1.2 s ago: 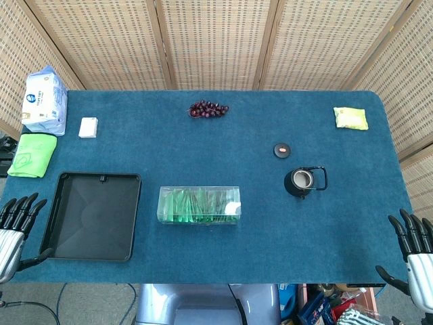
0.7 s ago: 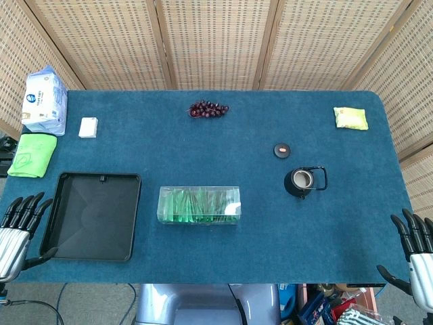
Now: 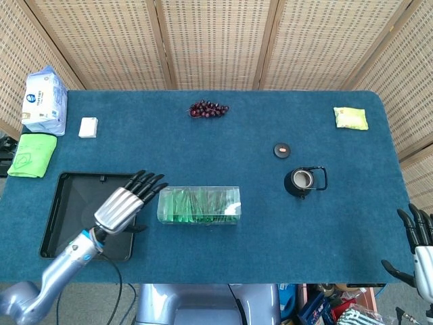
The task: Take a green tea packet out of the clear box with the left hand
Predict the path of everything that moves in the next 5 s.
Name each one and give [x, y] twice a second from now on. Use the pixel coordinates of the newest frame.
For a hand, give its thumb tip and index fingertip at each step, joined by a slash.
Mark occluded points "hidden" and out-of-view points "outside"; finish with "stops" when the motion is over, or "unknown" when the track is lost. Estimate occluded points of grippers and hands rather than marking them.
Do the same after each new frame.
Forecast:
clear plastic box with hinged lid: [199, 205] [199, 205] [199, 205] [199, 204] [199, 200] [198, 192] stops
left robot hand: [147, 227]/[168, 184] [171, 220]/[189, 191] [181, 216]/[199, 193] [185, 202]/[200, 183] [180, 184]/[193, 165] [173, 171]/[183, 158] [176, 181]/[191, 157] [183, 197]/[198, 181] [189, 204]/[201, 193] [191, 205]/[199, 199] [192, 206]/[196, 202]

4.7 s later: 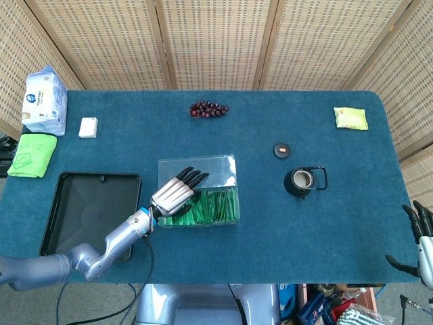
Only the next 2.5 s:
green tea packet: [196, 207] [196, 207] [197, 205] [196, 195] [164, 183] [105, 198]
left robot hand: [191, 205]/[196, 201] [193, 206]/[196, 202] [193, 202]/[196, 199] [188, 191]/[191, 188] [153, 182]/[157, 177] [96, 196]/[98, 191]
right robot hand: [386, 255]/[403, 205] [386, 255]/[403, 205] [386, 256]/[403, 205] [385, 257]/[402, 207] [381, 259]/[397, 208] [376, 261]/[389, 210]

